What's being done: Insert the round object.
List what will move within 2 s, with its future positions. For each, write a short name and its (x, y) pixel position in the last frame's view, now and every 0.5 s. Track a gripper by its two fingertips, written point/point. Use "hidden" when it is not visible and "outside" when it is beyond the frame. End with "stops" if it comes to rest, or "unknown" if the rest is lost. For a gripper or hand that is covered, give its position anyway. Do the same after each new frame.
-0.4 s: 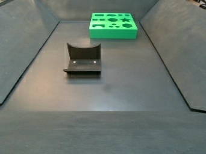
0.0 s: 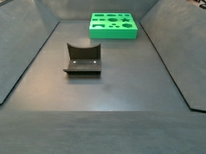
purple cylinder: hidden (113, 1) (113, 5) (114, 8) (113, 14)
robot gripper: outside outside (107, 9)/(118, 9) (108, 11)/(119, 11) (108, 16)/(119, 16)

